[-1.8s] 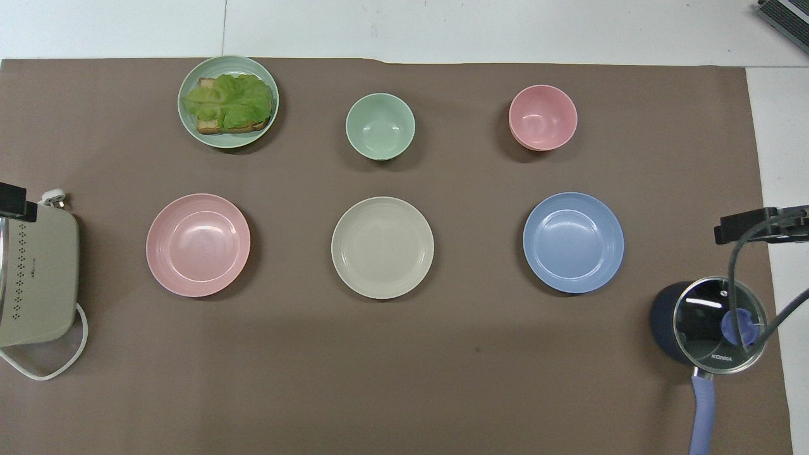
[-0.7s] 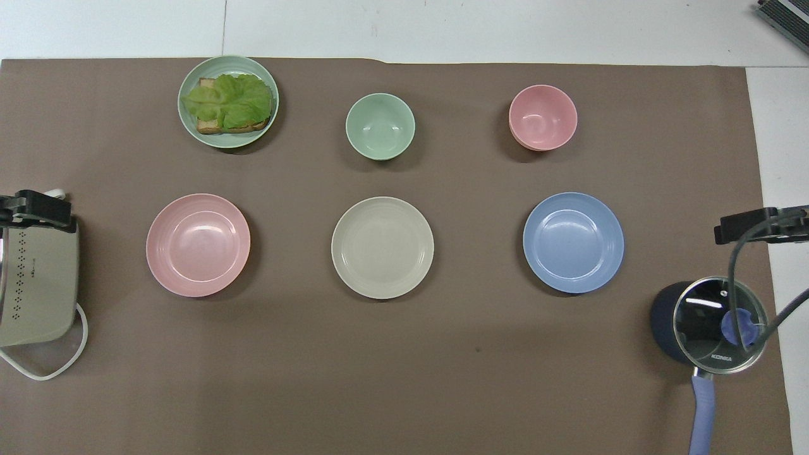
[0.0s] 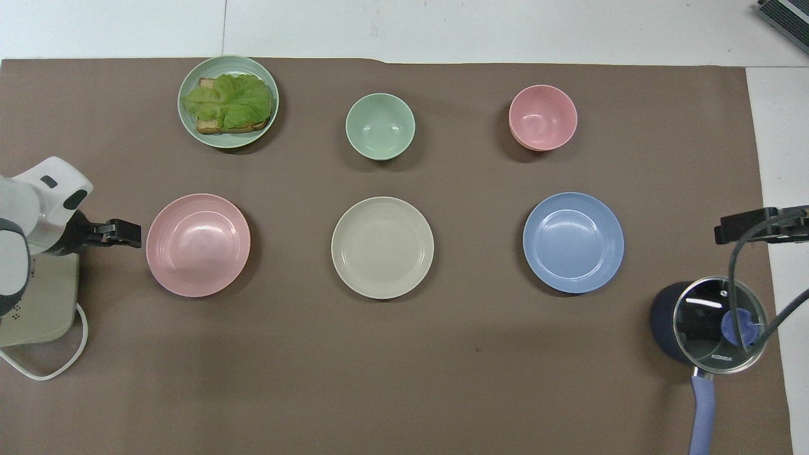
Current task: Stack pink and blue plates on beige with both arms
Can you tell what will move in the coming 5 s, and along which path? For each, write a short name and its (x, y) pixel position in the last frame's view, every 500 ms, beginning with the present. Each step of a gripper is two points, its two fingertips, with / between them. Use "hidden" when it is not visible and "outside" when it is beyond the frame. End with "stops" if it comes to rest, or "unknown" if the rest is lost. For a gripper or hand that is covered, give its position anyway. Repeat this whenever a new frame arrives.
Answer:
pink plate: (198, 245) (198, 245) (198, 245) (207, 230) (255, 211) (339, 209) (370, 223) (372, 233) (381, 242) stops
robot's left gripper: (135, 241)/(82, 247) (165, 252)/(119, 260) (159, 257)/(146, 260) (150, 254)/(148, 255) (196, 232)/(194, 233) (302, 230)/(301, 231) (327, 251)/(326, 252) (332, 258)/(330, 259) (343, 255)/(329, 265) (347, 241)/(310, 268) (246, 201)/(199, 226)

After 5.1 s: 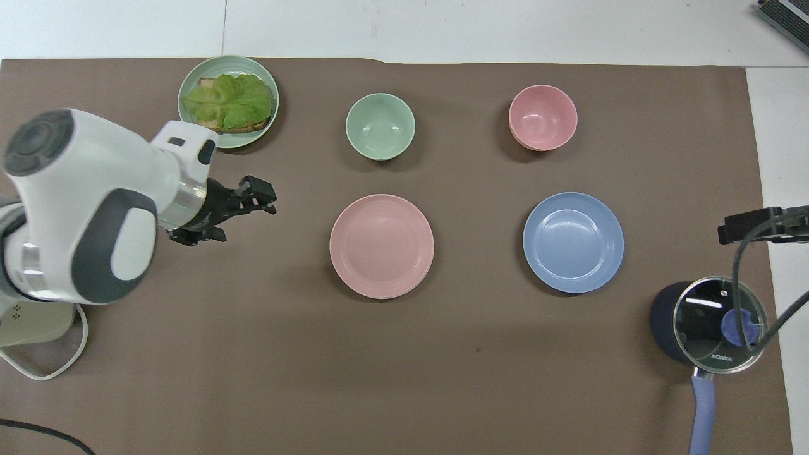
blue plate: (574, 243) (574, 243) (574, 243) (574, 243) (574, 243) (574, 243) (574, 243) (575, 243) (576, 245) (576, 245) (537, 240)
robot's left gripper: (197, 194)/(145, 217) (92, 201)/(24, 210) (76, 202)/(3, 209) stops
robot's right gripper: (800, 234)/(725, 235) (800, 234)/(725, 235) (800, 234)/(725, 235) (799, 232)/(726, 234) (744, 222)/(681, 228) (670, 221)/(621, 231) (651, 226)/(608, 237) (637, 237)/(605, 244) (622, 238)/(615, 240) (628, 232)/(626, 232) (599, 227)/(596, 227)

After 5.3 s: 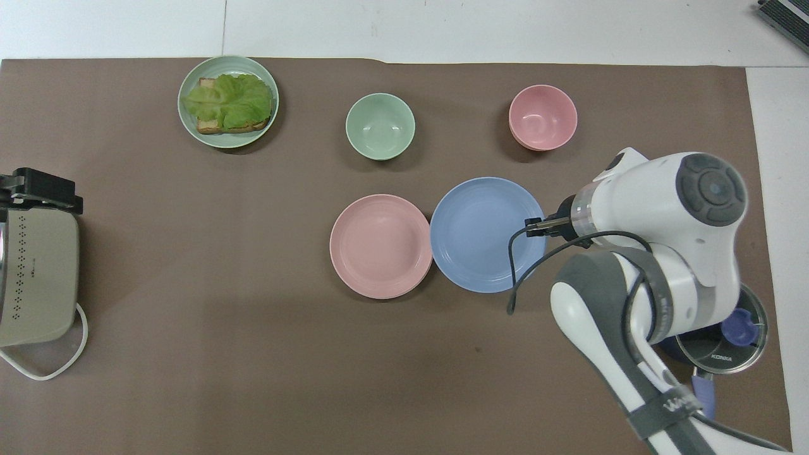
blue plate: (488, 235) (444, 235) (396, 247) (383, 248) stops
robot's right gripper: (551, 229)/(549, 230) (463, 242)/(460, 242) (432, 255)/(430, 255) (439, 249)/(421, 247) (488, 216)/(441, 213) (561, 190)/(508, 189) (649, 202)/(588, 201) (744, 232)/(678, 231) (799, 230)/(723, 232) stops

